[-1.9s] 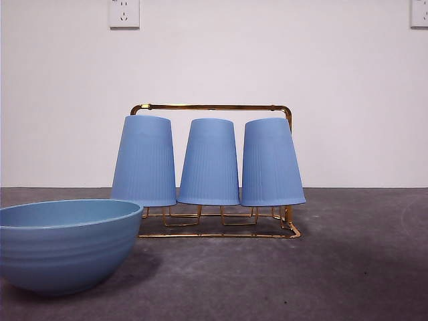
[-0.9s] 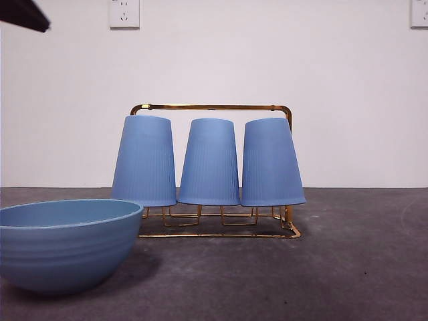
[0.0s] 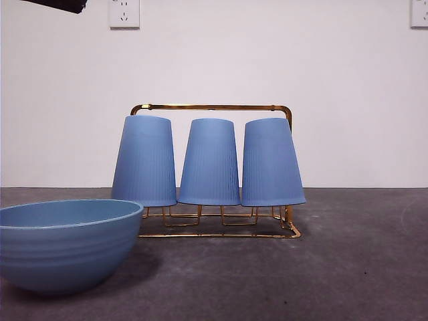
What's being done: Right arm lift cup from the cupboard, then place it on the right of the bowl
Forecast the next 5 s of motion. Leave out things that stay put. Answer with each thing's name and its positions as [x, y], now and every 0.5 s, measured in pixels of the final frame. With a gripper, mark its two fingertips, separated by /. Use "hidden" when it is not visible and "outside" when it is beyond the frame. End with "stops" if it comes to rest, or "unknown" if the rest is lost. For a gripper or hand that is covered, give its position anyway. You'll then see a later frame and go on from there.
blue ribbed cup: [272, 163] [272, 163] [272, 163] [272, 163] [272, 163] [272, 163] [272, 163] [272, 163] [274, 149] [271, 96] [294, 75]
left gripper: [82, 9]/[110, 0] [68, 39]/[102, 0] [68, 39]/[102, 0] [68, 39]/[102, 0] [68, 39]/[102, 0] [68, 40]/[101, 0] [68, 40]/[101, 0] [68, 40]/[101, 0] [68, 43]/[102, 0] [68, 55]/[104, 0] [71, 70]/[109, 4]
right gripper: outside [368, 0]/[406, 10] [362, 0]/[403, 21] [324, 2]/[371, 49] [281, 58]/[335, 81] [242, 108]/[295, 115] [237, 139]/[292, 138] [244, 145]/[291, 141] [247, 134]/[289, 128] [246, 79]/[290, 75] [272, 53]/[320, 51]

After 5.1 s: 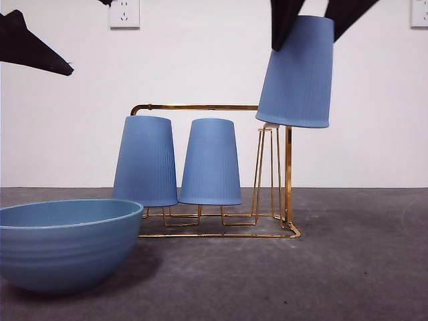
blue ribbed cup: [298, 74] [294, 107] [235, 118] [203, 119] [178, 110] [182, 108] [188, 127] [194, 169] [209, 206] [211, 212] [211, 212]
left gripper: [72, 72]/[110, 5] [81, 126]/[128, 65] [128, 128]/[163, 53] [155, 122]/[183, 39] [171, 97]/[189, 51] [189, 86]/[200, 70] [207, 108]/[219, 97] [215, 157]/[228, 156] [228, 197]/[240, 203] [218, 151]/[292, 151] [99, 0]/[163, 27]
right gripper: [276, 50]/[324, 48] [281, 65]/[341, 87] [240, 67]/[287, 123] [214, 68]/[254, 130] [197, 65]/[238, 138] [244, 55]/[286, 139] outside outside outside outside outside

